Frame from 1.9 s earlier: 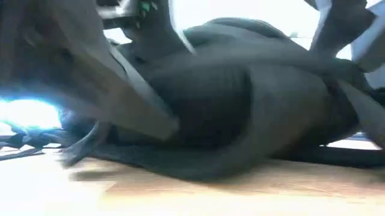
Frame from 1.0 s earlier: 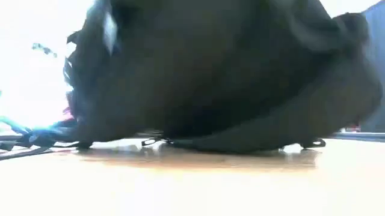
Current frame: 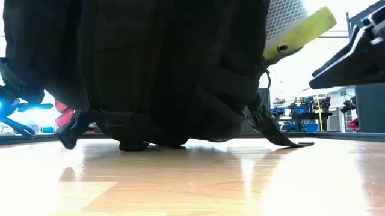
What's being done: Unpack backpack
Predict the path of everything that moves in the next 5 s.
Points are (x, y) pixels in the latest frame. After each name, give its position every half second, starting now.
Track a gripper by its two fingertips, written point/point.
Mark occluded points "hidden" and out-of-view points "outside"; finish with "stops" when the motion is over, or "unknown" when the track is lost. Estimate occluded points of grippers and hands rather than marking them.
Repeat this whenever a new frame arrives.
black backpack: (138, 60) (129, 57) (118, 59) (111, 61) (105, 62) (99, 63) (101, 63) (105, 63) (109, 63) (113, 65) (105, 66)
right gripper: (310, 86)/(313, 75) outside (232, 66)/(272, 82) (225, 57)/(257, 70) (213, 42)/(232, 52) (202, 27)/(208, 33) outside outside outside outside outside

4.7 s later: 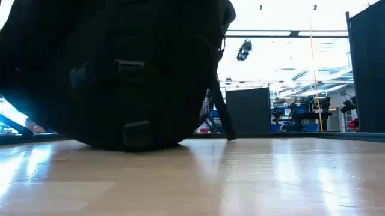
black backpack: (114, 66) (99, 66) (96, 69) (96, 71) (113, 84) (131, 86) (149, 85) (162, 84) (159, 83) (156, 82) (160, 82)

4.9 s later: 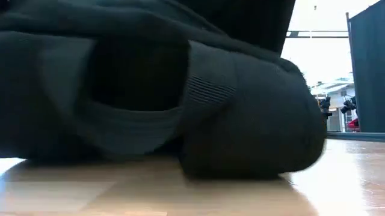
black backpack: (153, 81) (186, 87) (212, 97) (223, 102) (216, 105) (180, 106) (165, 110) (159, 111) (159, 112) (147, 105) (144, 104)
left gripper: outside outside (165, 67)/(168, 64) (154, 53)/(157, 50) (141, 29)/(144, 26) (143, 30)/(146, 27) (145, 30)/(147, 25) (147, 36)/(149, 31) (148, 38)/(150, 34) (160, 11)/(162, 8) (209, 41)/(212, 36)
right gripper: outside outside (334, 14)/(338, 9) (364, 53)/(364, 48) (319, 73)/(324, 76) (259, 80)/(264, 82) (273, 99)/(277, 101) (261, 121)/(267, 119) (253, 126)/(259, 124) (245, 92)/(251, 92) (243, 68)/(252, 74)

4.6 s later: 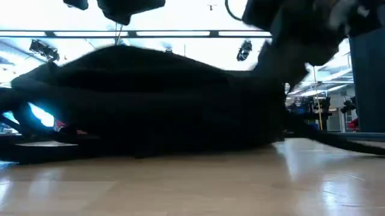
black backpack: (144, 103) (144, 104) (145, 105) (146, 104) (147, 103) (147, 101) (147, 90) (151, 90) (156, 95) (161, 99) (159, 100)
left gripper: (162, 5)/(165, 1) (221, 50)/(224, 45) (266, 85)/(269, 79) (258, 80)/(261, 73) (249, 74)/(252, 66) (236, 66)/(241, 57) (251, 42)/(256, 33) (239, 36)/(244, 27) (219, 36)/(223, 27) (198, 35)/(203, 26) (189, 39)/(200, 25)
right gripper: (244, 84)/(250, 84) (242, 64)/(253, 72) (244, 47)/(261, 64) (259, 42)/(287, 69) (261, 41)/(287, 65) (243, 46)/(250, 47) (232, 86)/(237, 80) (228, 94)/(233, 89) (225, 93)/(230, 88) (222, 91)/(226, 87) (217, 91)/(222, 87)

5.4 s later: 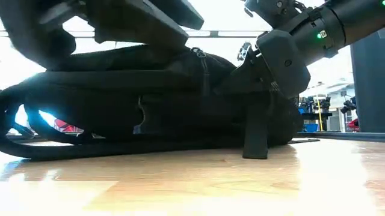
black backpack: (156, 101) (156, 101) (156, 100) (166, 105) (177, 108) (180, 108) (195, 109) (203, 110) (206, 111) (218, 112) (234, 111)
left gripper: (185, 43)/(202, 24) (185, 25)/(196, 13) (185, 7)/(190, 2) (197, 68)/(201, 63) (185, 119)/(188, 112) (172, 121)/(176, 115) (188, 110)/(192, 104) (192, 109)/(195, 102) (174, 111)/(177, 105) (78, 90)/(82, 84) (61, 77)/(64, 72)
right gripper: (214, 92)/(218, 88) (213, 92)/(217, 88) (213, 92)/(217, 88) (213, 93)/(217, 88) (214, 95)/(218, 90) (214, 94)/(218, 90) (215, 96)/(219, 91) (212, 97)/(216, 92) (221, 101)/(225, 96) (252, 114)/(257, 108) (263, 98)/(267, 92)

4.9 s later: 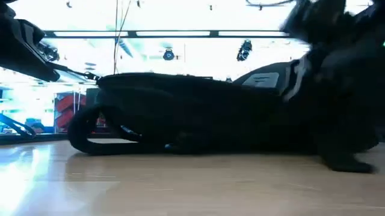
black backpack: (235, 111) (231, 110) (229, 109) (229, 109) (236, 110) (244, 110) (247, 110) (253, 114) (213, 126) (212, 124) (202, 104)
left gripper: (56, 80)/(60, 76) (80, 63)/(83, 58) (94, 53)/(97, 48) (81, 71)/(85, 66) (87, 105)/(91, 101) (101, 113)/(104, 109) (105, 100)/(109, 95) (109, 88)/(112, 82) (108, 70)/(111, 64) (101, 73)/(106, 68) outside
right gripper: (278, 112)/(282, 105) (204, 43)/(211, 39) (136, 27)/(140, 24) (105, 71)/(103, 65) (111, 77)/(107, 72) (111, 80)/(108, 75) (112, 97)/(111, 92) (141, 111)/(144, 107) (200, 80)/(202, 73) (272, 82)/(276, 75) outside

